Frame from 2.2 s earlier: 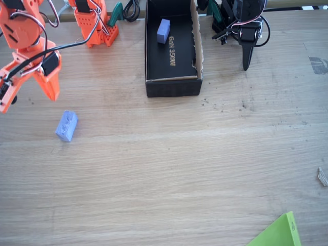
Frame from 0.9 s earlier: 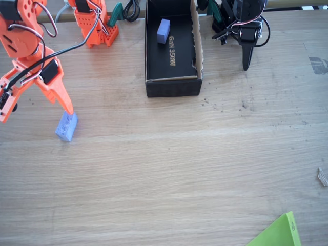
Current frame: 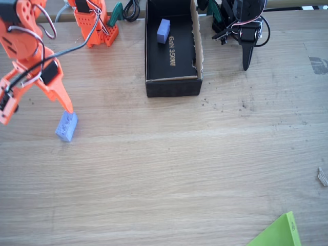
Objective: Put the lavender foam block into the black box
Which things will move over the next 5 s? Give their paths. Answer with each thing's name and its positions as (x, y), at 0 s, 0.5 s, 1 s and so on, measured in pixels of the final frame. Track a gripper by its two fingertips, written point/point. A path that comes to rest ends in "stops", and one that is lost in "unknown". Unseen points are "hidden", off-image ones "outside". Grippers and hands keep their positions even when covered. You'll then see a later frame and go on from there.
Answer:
left gripper: (71, 112)/(53, 100) (74, 113)/(57, 101) (74, 113)/(56, 101) (68, 113)/(52, 100) (71, 114)/(53, 103) (76, 117)/(54, 107) (75, 125)/(55, 112) (73, 131)/(56, 117) (76, 131)/(59, 118) (73, 128)/(56, 115) (66, 126)/(49, 112)

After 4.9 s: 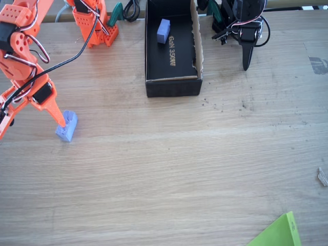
lavender foam block: (67, 126) (67, 126) (67, 126) (67, 126) (66, 126) (63, 123) (49, 95) (63, 79) (159, 43) (169, 31) (176, 34)
left gripper: (64, 126)/(48, 112) (72, 128)/(53, 113) (78, 119)/(55, 110) (81, 129)/(58, 118) (82, 133)/(58, 123) (69, 126)/(57, 121) (54, 101)/(43, 95) (69, 86)/(57, 80) (169, 42)/(152, 41) (177, 32)/(162, 33) (186, 27)/(169, 28)

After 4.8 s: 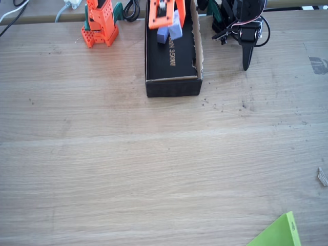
lavender foam block: (175, 25) (177, 48) (168, 41) stops
left gripper: (182, 27)/(169, 28) (193, 28)/(171, 30) (153, 43)/(149, 43) (71, 58)/(69, 56) (79, 75)/(77, 73) (83, 84)/(81, 82) (83, 86)/(81, 85) (86, 81)/(85, 80) (89, 79)/(87, 77) stops

